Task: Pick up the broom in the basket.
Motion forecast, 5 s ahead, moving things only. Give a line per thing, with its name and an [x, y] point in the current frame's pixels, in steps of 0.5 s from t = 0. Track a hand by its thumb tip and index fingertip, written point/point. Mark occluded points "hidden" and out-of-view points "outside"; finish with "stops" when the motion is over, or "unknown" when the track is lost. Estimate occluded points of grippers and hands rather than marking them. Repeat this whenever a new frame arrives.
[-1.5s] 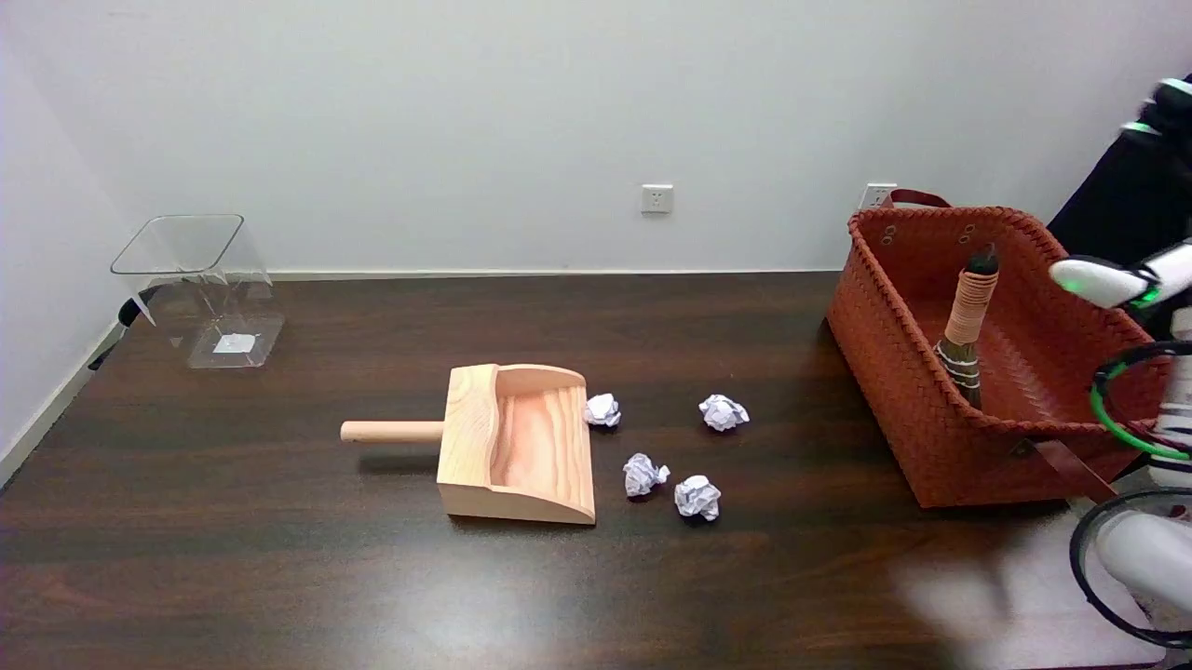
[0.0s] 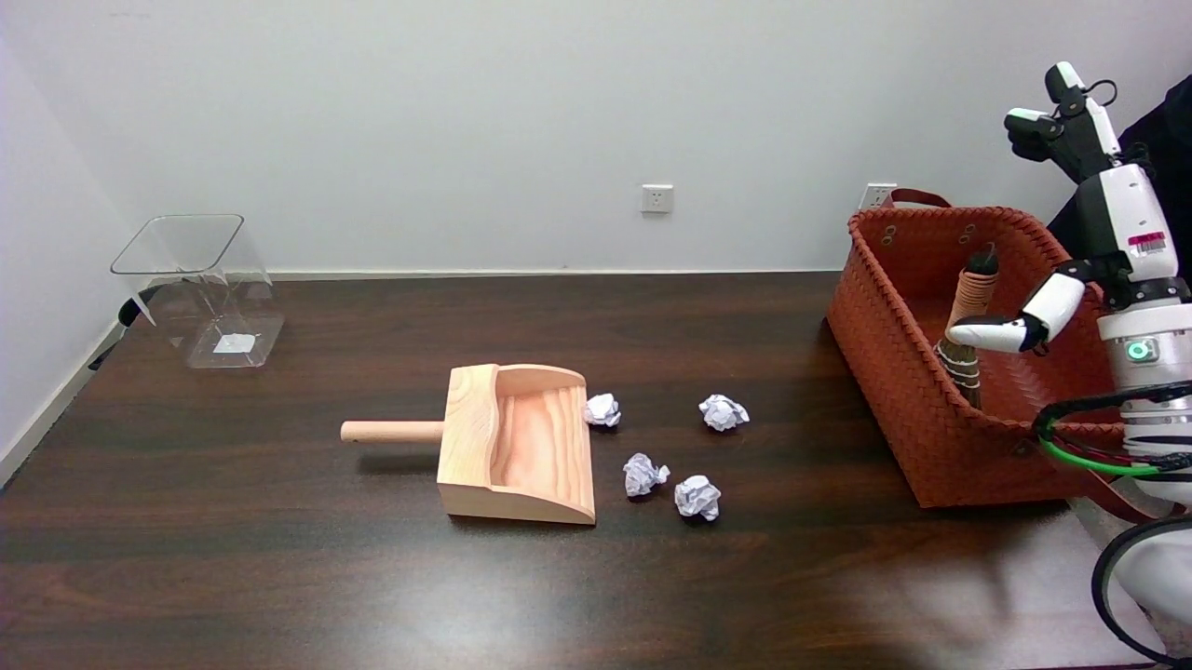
black and white robot hand: [950, 333]/[1056, 69] [983, 340]/[1087, 67] [1016, 347]/[1119, 65] [1039, 343]/[1112, 70] [1008, 342]/[1036, 103] [975, 338]/[976, 142] [974, 330]/[970, 151] [979, 322]/[975, 144] [984, 314]/[980, 137] [977, 324]/[981, 148] [962, 336]/[975, 159]

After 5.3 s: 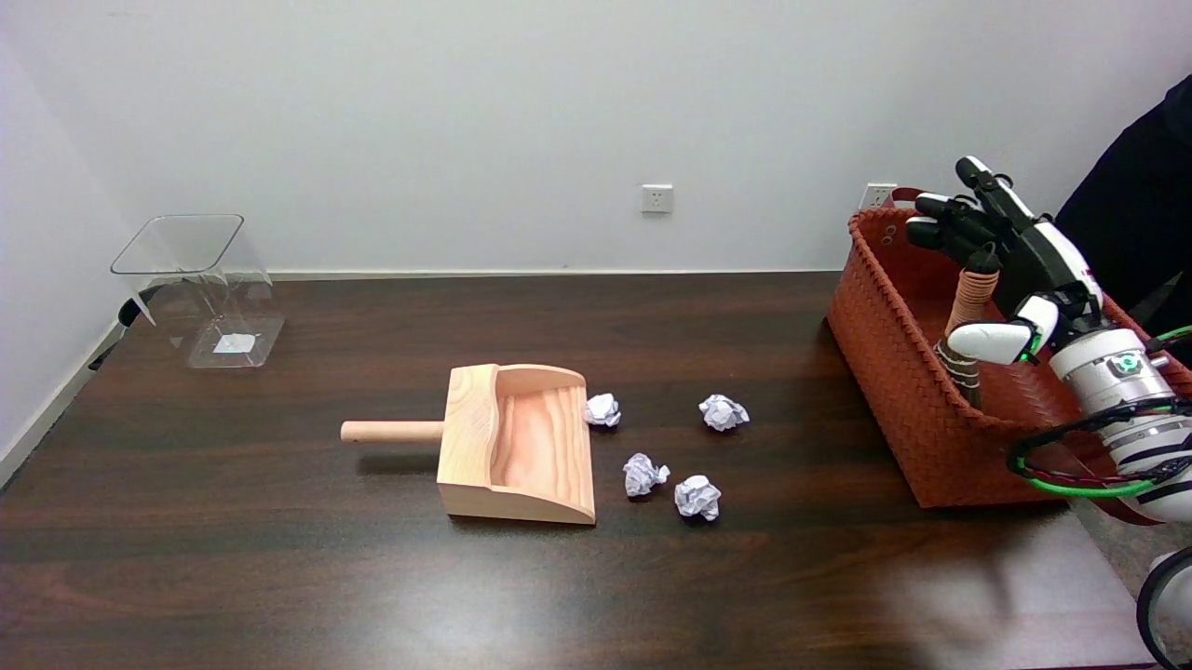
straw hand broom: [961, 363] [961, 363] [960, 363] [959, 363] [951, 364] [942, 365] stops
black and white robot hand: [950, 341]/[965, 162] [933, 342]/[946, 171] [925, 343]/[938, 179] [916, 344]/[929, 186] [910, 342]/[921, 194] [903, 341]/[913, 201] [886, 342]/[889, 209] [866, 332]/[865, 219] [860, 310]/[846, 245] [870, 291]/[879, 267] [879, 282]/[894, 276]
human hand: outside [1183, 112]/[1171, 138] [1164, 221]/[1144, 237] [1145, 331]/[1117, 337] [1106, 282]/[1083, 292] [1067, 233]/[1049, 247] outside outside outside outside outside

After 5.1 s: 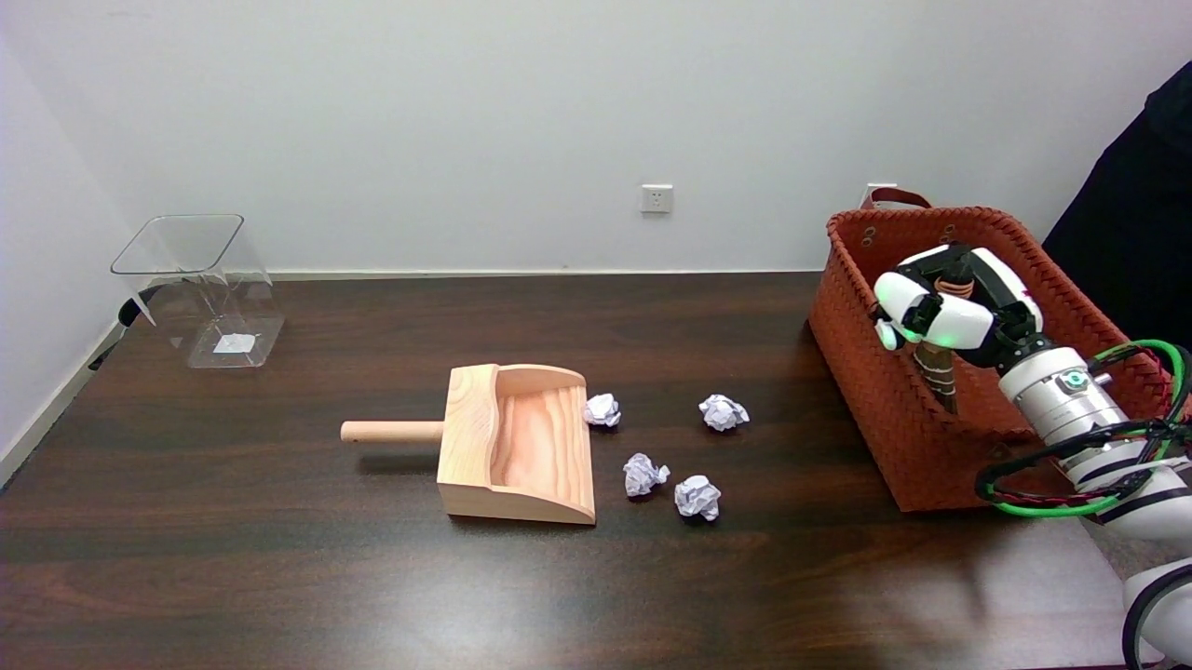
straw hand broom: [937, 367] [940, 363] [944, 360] [946, 356] [946, 354] [945, 343] [950, 305] [958, 247] [934, 216] [902, 193] [877, 175]
black and white robot hand: [881, 281]/[896, 277] [891, 269]/[906, 270] [901, 260]/[916, 264] [900, 264]/[926, 258] [887, 281]/[935, 253] [883, 264]/[938, 241] [898, 220]/[955, 203] [919, 139]/[983, 116] [904, 91]/[968, 67] [879, 53]/[943, 30] [859, 22]/[922, 0]

